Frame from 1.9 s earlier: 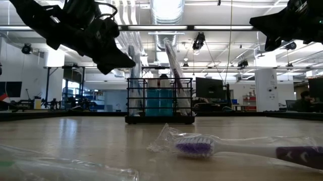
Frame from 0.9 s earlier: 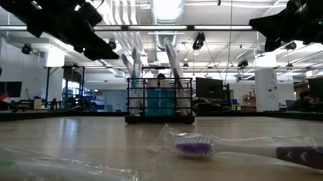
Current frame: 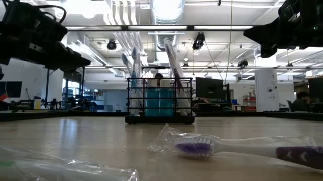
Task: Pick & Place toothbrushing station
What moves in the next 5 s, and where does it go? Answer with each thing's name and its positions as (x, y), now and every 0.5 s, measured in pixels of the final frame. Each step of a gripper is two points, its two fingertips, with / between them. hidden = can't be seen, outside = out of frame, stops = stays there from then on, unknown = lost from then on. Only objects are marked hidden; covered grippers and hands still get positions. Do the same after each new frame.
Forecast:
wrapped purple toothbrush: (267, 151) (267, 151) (267, 151) (267, 151) (267, 151) (267, 151) (267, 151) (267, 151) (269, 149) (262, 145) (241, 25)
robot's left gripper: (87, 57)/(87, 57) (85, 51)/(85, 51) (86, 45)/(86, 45) (86, 46)/(85, 46) (85, 46)/(85, 46) (85, 45)/(85, 44) (86, 45)/(85, 44) (86, 45)/(85, 45) (84, 50)/(84, 50) (84, 50)/(84, 50) (84, 53)/(83, 53)
robot's right gripper: (243, 32)/(243, 33) (243, 30)/(243, 30) (237, 23)/(237, 23) (222, 15)/(220, 24) (233, 54)/(226, 73) (276, 52)/(260, 84) outside/(311, 157) outside/(305, 157) outside/(289, 156) (289, 159)/(285, 157) (215, 24)/(215, 25)

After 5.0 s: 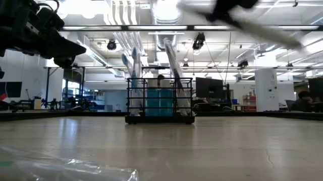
wrapped purple toothbrush: (241, 25) hidden (237, 18) (242, 18) (249, 18) (254, 13) (261, 11) (226, 5) (195, 5) (182, 28) (177, 51)
robot's left gripper: (84, 53)/(83, 53) (85, 50)/(84, 50) (86, 36)/(86, 35) (89, 33)/(89, 33) (88, 31)/(88, 31) (86, 35)/(86, 34) stops
robot's right gripper: (215, 24)/(215, 25) outside (232, 5)/(232, 6) (228, 11)/(228, 12) (246, 13)/(246, 14) (252, 8)/(252, 8) (259, 7)/(259, 7) outside outside (178, 23)/(178, 24) (175, 50)/(175, 51)

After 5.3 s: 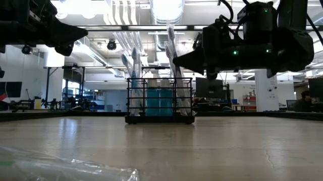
wrapped purple toothbrush: (176, 61) (176, 70) stops
robot's right gripper: (174, 61)/(174, 62) (174, 74)/(174, 74) (173, 74)/(174, 76) (174, 68)/(177, 72) (174, 65)/(179, 69) (177, 76)/(179, 78) (180, 62)/(183, 64) (188, 25)/(188, 31) (229, 1)/(228, 2) outside/(249, 0) (250, 14)/(250, 14)

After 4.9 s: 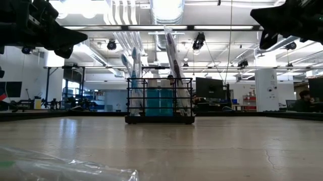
wrapped green toothbrush: (40, 167) (40, 167) (40, 167) (40, 167) (40, 167) (40, 167) (40, 167) (40, 167) (43, 165) (51, 116) (91, 27)
robot's left gripper: (85, 40)/(85, 40) (85, 40)/(85, 40) (85, 40)/(85, 40) (81, 36)/(81, 36) (80, 12)/(79, 11) (50, 31)/(11, 6) outside outside outside outside (52, 24)/(49, 24)
robot's right gripper: (251, 12)/(250, 13) (250, 14)/(250, 15) (258, 15)/(257, 15) (259, 18)/(258, 18) (259, 18)/(258, 18) (258, 20)/(258, 21) (258, 21)/(257, 21) (257, 22)/(257, 22) (257, 22)/(257, 22) (257, 22)/(257, 22) (255, 26)/(255, 27)

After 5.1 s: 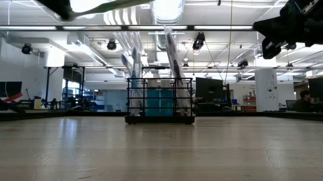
wrapped green toothbrush: (101, 8) (148, 25) (182, 10) (194, 1) (196, 1) (193, 4) (215, 1) (238, 2) (257, 4) (261, 11) (266, 18)
robot's left gripper: (70, 18)/(68, 18) (122, 27)/(121, 27) (154, 7)/(153, 8) outside/(161, 1) outside outside outside outside (94, 7)/(94, 7) (93, 17)/(93, 17) (91, 36)/(91, 36)
robot's right gripper: (254, 25)/(253, 26) (229, 13)/(226, 18) outside/(196, 10) outside/(191, 6) outside/(189, 8) (189, 6)/(189, 8) outside outside outside (257, 6)/(256, 7) (258, 13)/(257, 13)

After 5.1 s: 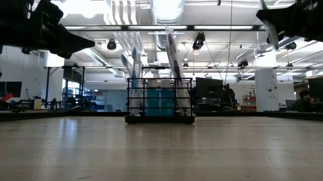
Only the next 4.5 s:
wrapped green toothbrush: (267, 20) (267, 20) (267, 21) (264, 21) (254, 15) (228, 10) (176, 5) (138, 2) (135, 4) (135, 4)
robot's left gripper: (91, 39)/(91, 39) (90, 46)/(90, 46) (89, 52)/(89, 51) (88, 56)/(88, 56) (89, 49)/(89, 49) (91, 21)/(91, 20) (108, 2)/outside outside outside outside
robot's right gripper: (258, 13)/(257, 13) (258, 14)/(257, 14) (257, 15)/(257, 15) (257, 16)/(256, 17) (252, 18)/(252, 18) outside outside outside outside outside

